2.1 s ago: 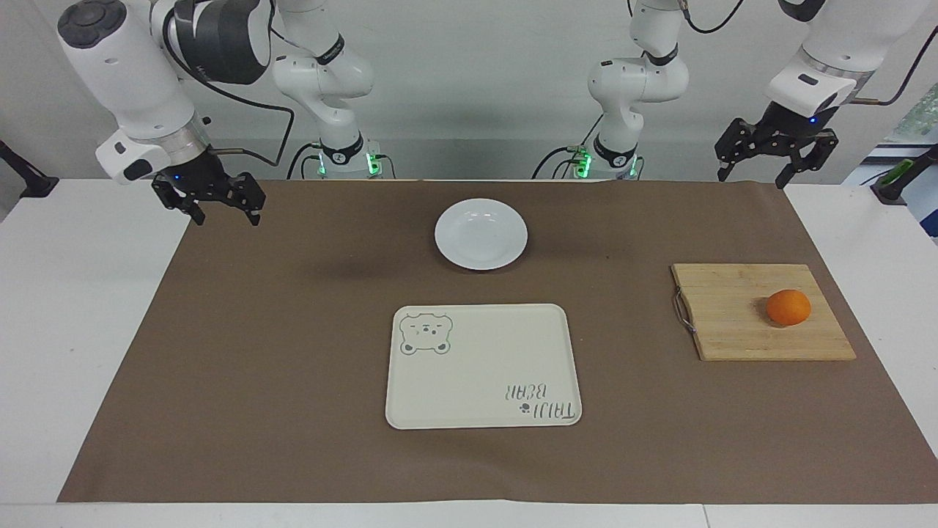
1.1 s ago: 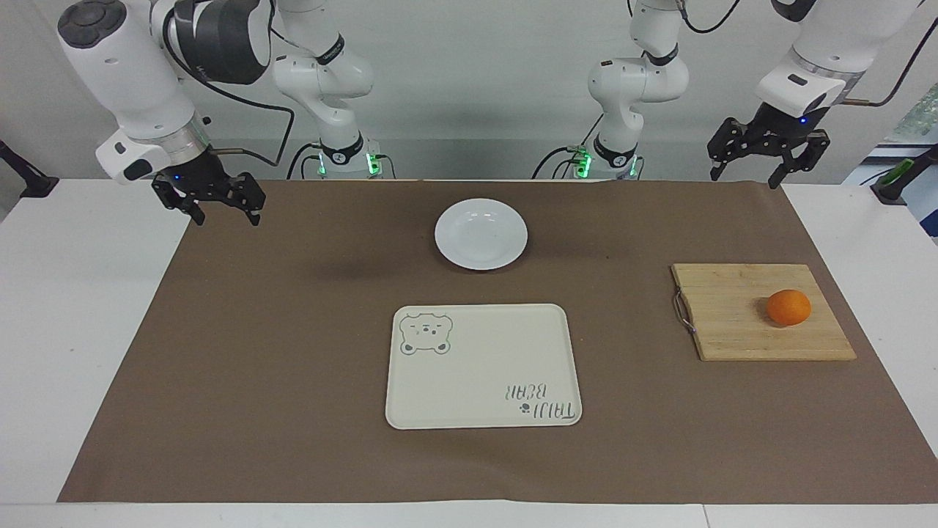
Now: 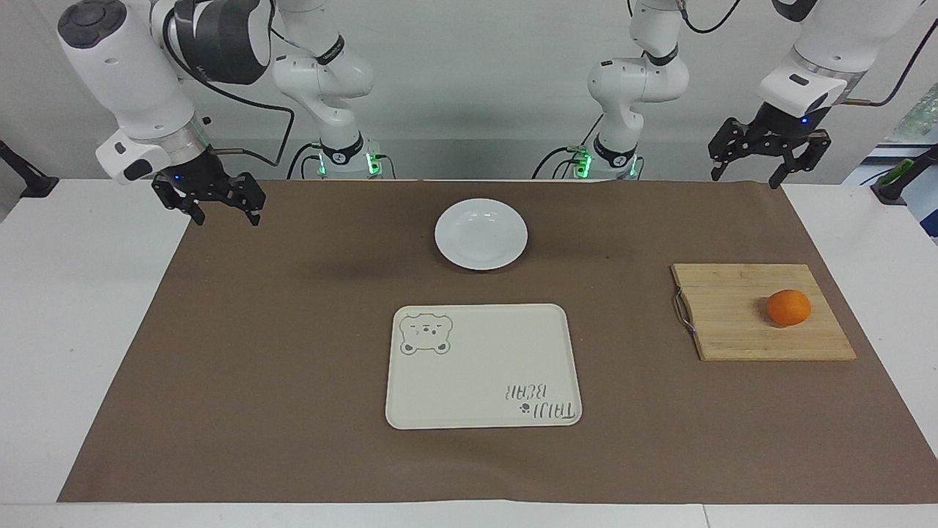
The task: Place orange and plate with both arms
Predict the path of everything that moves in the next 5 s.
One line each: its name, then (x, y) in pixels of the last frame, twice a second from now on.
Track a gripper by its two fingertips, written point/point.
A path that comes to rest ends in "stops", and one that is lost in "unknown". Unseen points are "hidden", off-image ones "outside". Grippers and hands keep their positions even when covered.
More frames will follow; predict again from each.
orange: (788, 307) (788, 307) (788, 307) (788, 307) (788, 307) (788, 307) (787, 309) (756, 298) (655, 270) (529, 239) (475, 216)
robot's left gripper: (719, 178)/(773, 184) (720, 179)/(773, 186) (735, 203)/(787, 208) (766, 256)/(813, 257) (788, 300)/(830, 297) (775, 308)/(814, 304) (771, 309)/(803, 306) (751, 305)/(786, 305) (643, 264)/(678, 267) (509, 235)/(541, 240) (459, 213)/(487, 220)

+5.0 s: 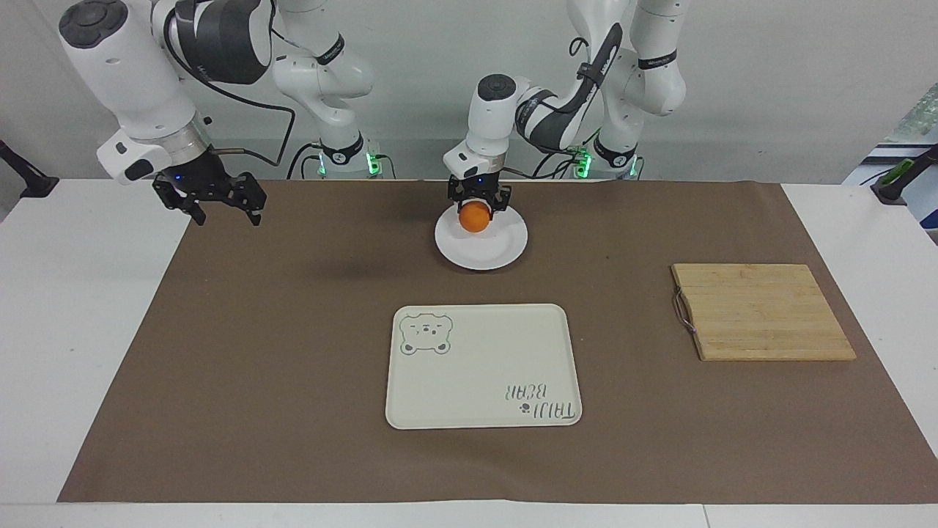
orange: (475, 216) (476, 221) (480, 220) (479, 218) (479, 219) (479, 219) (479, 219) (481, 219) (484, 218) (493, 218) (495, 223)
robot's left gripper: (459, 213)/(487, 219) (461, 218)/(491, 224) (472, 232)/(509, 238) (570, 238)/(616, 245) (676, 203)/(730, 212) (716, 183)/(771, 193) stops
robot's right gripper: (204, 220)/(255, 220) (204, 220)/(255, 221) (245, 228)/(295, 225) (293, 226)/(337, 220) (356, 235)/(394, 228) (402, 236)/(434, 227) (431, 238)/(456, 225) (436, 238)/(461, 226) (440, 239)/(465, 229) (460, 238)/(464, 236) (456, 236)/(458, 235)

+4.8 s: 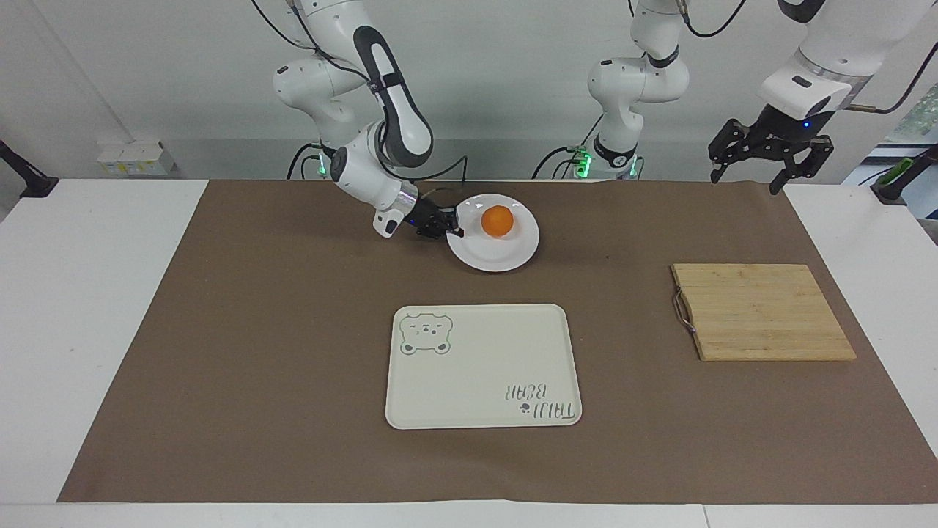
orange: (497, 220) (492, 229) (487, 247) (489, 296) (497, 356) (496, 371) stops
white plate: (492, 232) (489, 238) (484, 255) (480, 302) (479, 351) (476, 367) stops
robot's right gripper: (459, 236)/(461, 235) (456, 238)/(458, 237) (446, 255)/(448, 253) (440, 301)/(442, 300) (438, 347)/(441, 346) (424, 363)/(441, 360) (380, 358)/(417, 348) (292, 334)/(337, 323) (218, 300)/(267, 294) (189, 255)/(241, 254) (182, 212)/(235, 213)

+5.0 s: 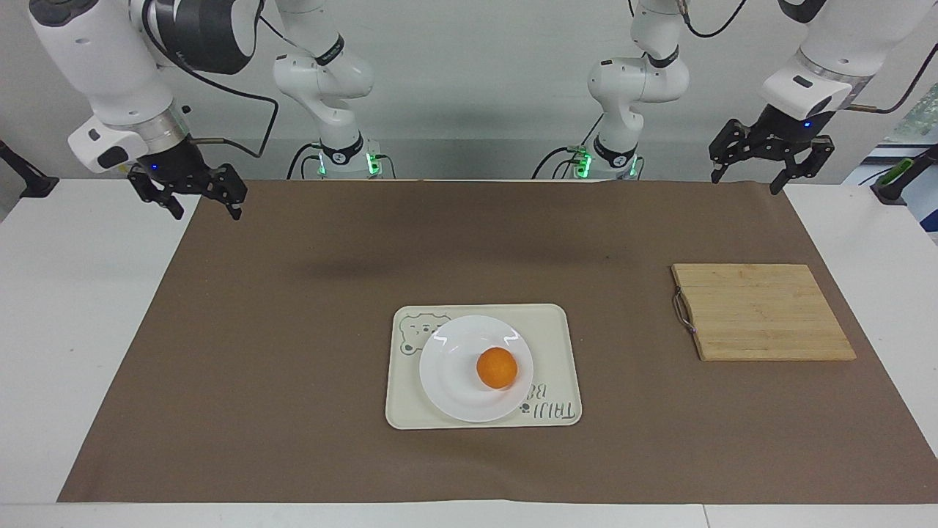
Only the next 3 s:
robot's right gripper: (181, 214)/(235, 215) (191, 191)/(246, 190) (175, 184)/(231, 184) (187, 185)/(242, 183) (192, 186)/(247, 183) stops

